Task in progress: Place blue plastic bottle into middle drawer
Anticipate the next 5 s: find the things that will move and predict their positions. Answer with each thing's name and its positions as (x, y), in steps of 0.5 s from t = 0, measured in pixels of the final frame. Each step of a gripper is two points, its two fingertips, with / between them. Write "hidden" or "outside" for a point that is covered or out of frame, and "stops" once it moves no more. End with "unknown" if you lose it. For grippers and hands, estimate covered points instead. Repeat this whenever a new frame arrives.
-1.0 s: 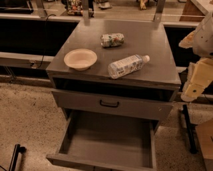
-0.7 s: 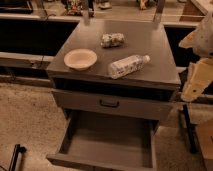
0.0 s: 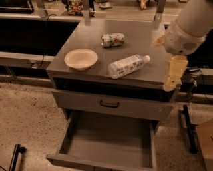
clear plastic bottle with blue label: (127, 66) (127, 66) (127, 66) (128, 67) (128, 67) (131, 74) (131, 84) (130, 87) (128, 100) (123, 117) (121, 123)
robot gripper with yellow fingers: (167, 90)/(153, 45) (152, 84)/(133, 49) (142, 80)/(125, 52) (135, 76)/(122, 56) (131, 74)/(123, 59) (132, 83)/(127, 67) (129, 93)/(126, 77) (127, 96)/(125, 80) (124, 110)/(123, 93) (119, 126)/(119, 111) (117, 132)/(117, 117)

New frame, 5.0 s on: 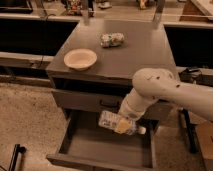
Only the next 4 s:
clear plastic bottle with blue label: (121, 123) (117, 132) (116, 139) (117, 145) (119, 148) (118, 150) (118, 150) (114, 156) (113, 158)
robot gripper with yellow fingers: (117, 132)/(117, 117) (114, 140)/(116, 126) (114, 146)/(115, 133) (115, 152)/(116, 139) (116, 154)/(117, 142) (115, 156)/(116, 143) (114, 157)/(116, 141) (111, 161)/(114, 138) (110, 161)/(112, 139)

